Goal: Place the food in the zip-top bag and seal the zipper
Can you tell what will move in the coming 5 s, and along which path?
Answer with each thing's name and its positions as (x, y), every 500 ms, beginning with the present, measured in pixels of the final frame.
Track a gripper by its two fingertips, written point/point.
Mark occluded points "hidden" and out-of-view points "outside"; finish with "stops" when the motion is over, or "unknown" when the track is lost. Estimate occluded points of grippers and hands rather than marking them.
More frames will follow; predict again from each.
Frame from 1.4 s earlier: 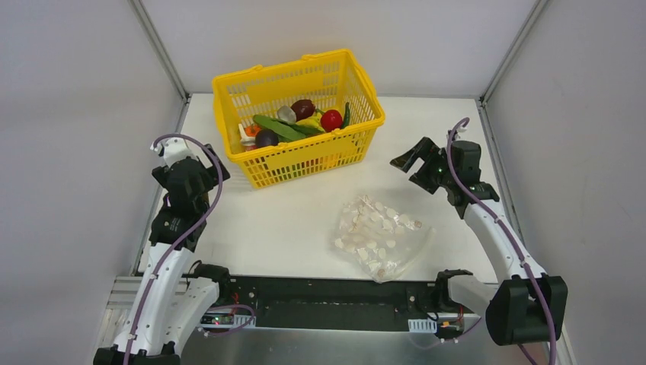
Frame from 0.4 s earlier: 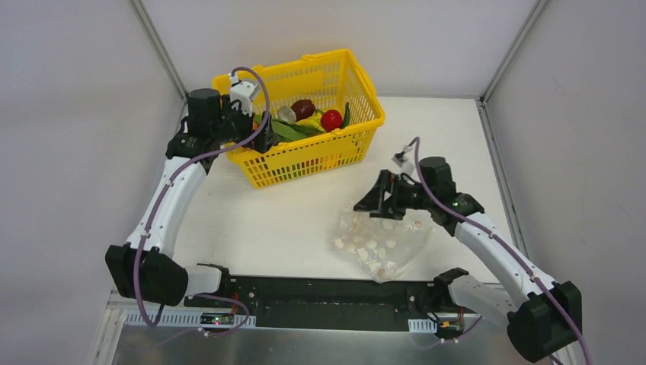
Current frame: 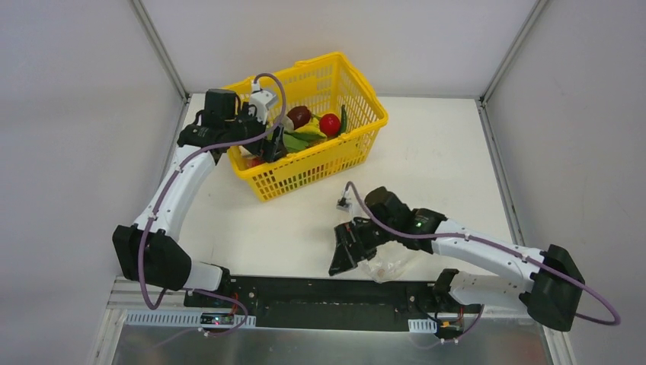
yellow plastic basket: (305, 126) (302, 136) (298, 146) (291, 151) (274, 151) (262, 150) stops
clear zip-top bag: (390, 247) (403, 236) (416, 224) (422, 217) (421, 214) (419, 212) (416, 209) (410, 206) stops
dark red apple: (299, 116) (294, 126) (289, 137) (280, 143) (263, 144) (251, 145) stops
purple eggplant: (273, 152) (275, 170) (277, 187) (275, 196) (269, 197) stops
robot's left gripper: (269, 139)/(290, 154) (285, 188)/(304, 201) (275, 168)/(301, 179) (251, 172)/(281, 178) (238, 180)/(269, 182) (249, 160)/(280, 166) (297, 172)/(319, 192) (336, 186)/(354, 213) (361, 205)/(379, 232) (351, 209)/(369, 235) (350, 204)/(370, 230)
robot's right gripper: (330, 273)/(344, 264) (348, 236)/(374, 234) (350, 210)/(373, 210) (350, 164)/(373, 173) (333, 146)/(357, 151) (414, 168)/(438, 185) (447, 185)/(460, 212) (424, 202)/(430, 216) (421, 187)/(430, 205) (432, 211)/(439, 233) (426, 228)/(432, 246)

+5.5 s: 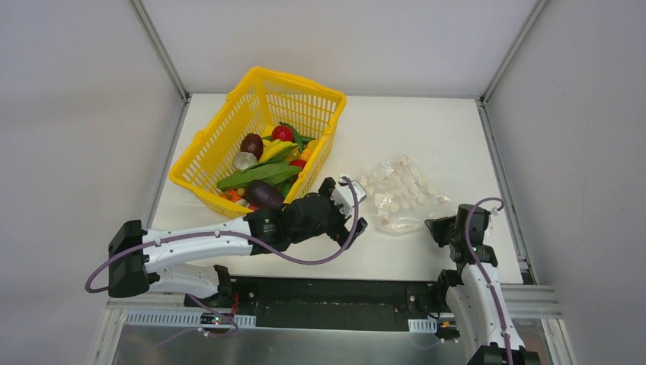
clear zip-top bag: (403, 196) (404, 197) (400, 184) (383, 184) (379, 184) (380, 191) (376, 191) (379, 191) (386, 191) (389, 190) (390, 189)
robot's left gripper: (343, 201)/(364, 228) (348, 198)/(368, 226) (366, 191)/(383, 221) (391, 203)/(405, 235) (390, 199)/(400, 217) (394, 210)/(394, 210) (382, 199)/(383, 199) (386, 204)/(387, 204) (388, 204)/(389, 205) (388, 201)/(389, 202) (391, 206)/(392, 207)
robot's right gripper: (427, 220)/(427, 220) (425, 211)/(425, 211) (415, 200)/(415, 200) (413, 195)/(413, 195) (410, 196)/(410, 196) (409, 198)/(410, 200) (408, 194)/(412, 201) (407, 193)/(409, 198) stops

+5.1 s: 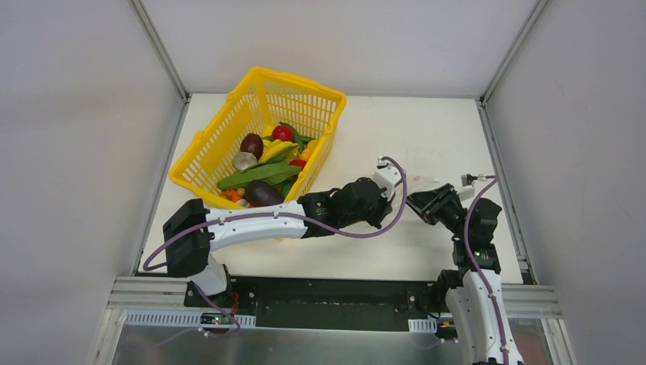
clear zip-top bag: (391, 189) (390, 190) (388, 195) (388, 195) (385, 197) (377, 193) (379, 188) (380, 186) (382, 172) (377, 171) (371, 170)
robot's left gripper: (392, 208)/(392, 208) (383, 204)/(395, 214) (382, 192)/(395, 205) (389, 199)/(398, 209) (375, 187)/(378, 190) (360, 166)/(361, 167) (375, 175)/(375, 175) (376, 171)/(377, 172) (356, 155)/(371, 159) (344, 162)/(366, 169) (324, 171)/(346, 180)
robot's right gripper: (403, 193)/(404, 196) (403, 196)/(403, 196) (403, 199)/(403, 199) (403, 200)/(403, 200) (404, 201)/(404, 201) (409, 197)/(409, 197) (404, 186)/(409, 193) (385, 190)/(393, 196) (390, 183)/(390, 183) (378, 173)/(378, 173) (374, 171)/(374, 171)

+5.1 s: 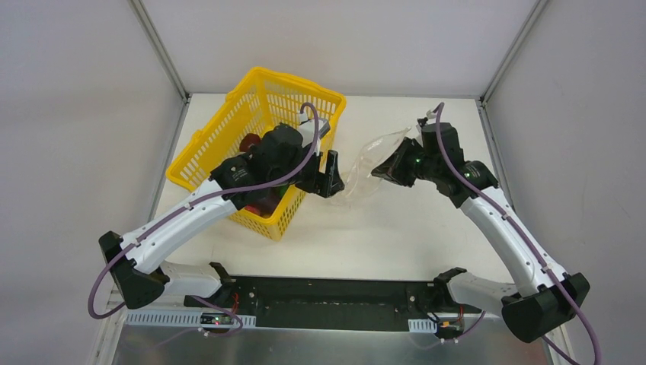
clear zip-top bag: (369, 169) (378, 174) (380, 176) (379, 185) (377, 193) (378, 190) (389, 185) (388, 191) (385, 197) (382, 195) (379, 194)
robot's left gripper: (323, 176)/(344, 185) (342, 187)/(360, 198) (353, 188)/(364, 196) (355, 186)/(360, 189) (351, 181)/(352, 181) (356, 188)/(359, 190) (318, 163)/(347, 177) (255, 127)/(287, 129) (246, 132)/(275, 132) (240, 139)/(267, 137) (239, 145)/(260, 141)
robot's right gripper: (374, 171)/(374, 171) (382, 177)/(382, 177) (377, 178)/(377, 178) (373, 181)/(373, 181) (383, 191)/(383, 191) (388, 191)/(388, 191) (394, 191)/(394, 191) (392, 196)/(392, 196) (391, 200)/(391, 200) (388, 197)/(388, 197) (384, 195)/(384, 195)

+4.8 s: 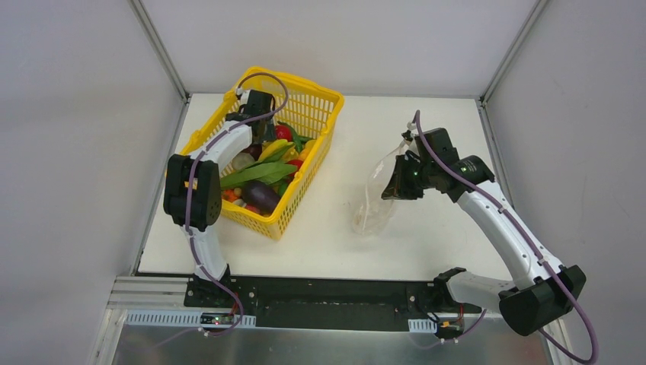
clear zip-top bag: (380, 194) (379, 194) (380, 193) (380, 191) (379, 190) (385, 196) (392, 202) (394, 208) (387, 201) (380, 196) (371, 193)
dark red apple: (251, 149) (253, 148) (269, 149) (308, 150) (349, 155) (361, 170) (372, 183) (379, 192) (381, 217) (372, 215) (355, 209)
robot's left gripper: (239, 142)/(263, 138) (249, 144)/(255, 143) (248, 137)/(258, 134) (251, 119)/(263, 116) (337, 145)/(346, 150) (372, 167)/(380, 172) (363, 174)/(373, 180) (370, 182)/(380, 190) (362, 178)/(383, 198) (350, 183)/(373, 200) (350, 191)/(351, 191)

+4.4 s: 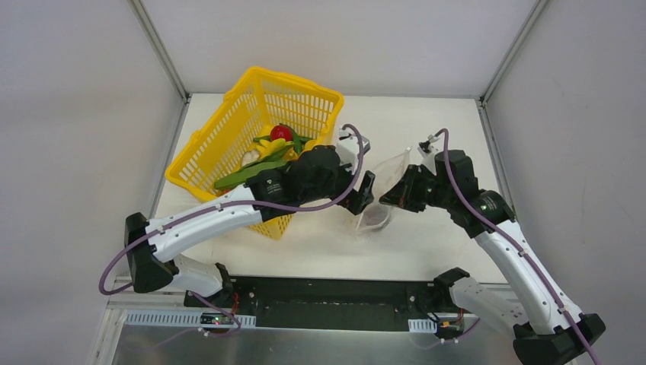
clear zip-top bag: (382, 197) (372, 193) (363, 190) (360, 190) (366, 192) (368, 194) stops
dark red apple: (374, 216) (357, 210) (340, 204) (334, 206) (346, 209) (353, 210) (356, 212) stops
purple eggplant: hidden hidden hidden hidden hidden hidden (261, 197) (261, 197) (262, 196) (262, 189) (266, 175)
robot's left gripper: (350, 180)/(373, 198) (353, 193)/(354, 194) (343, 182)/(343, 182) (349, 190)/(350, 190) (344, 189)/(354, 192) (308, 166)/(339, 177) (239, 169)/(272, 166) (240, 190)/(270, 183) (247, 192)/(271, 182) (241, 178)/(262, 168) (242, 154)/(262, 151)
robot's right gripper: (381, 199)/(381, 199) (384, 199)/(384, 199) (393, 196)/(396, 197) (387, 196)/(396, 201) (385, 197)/(385, 197) stops

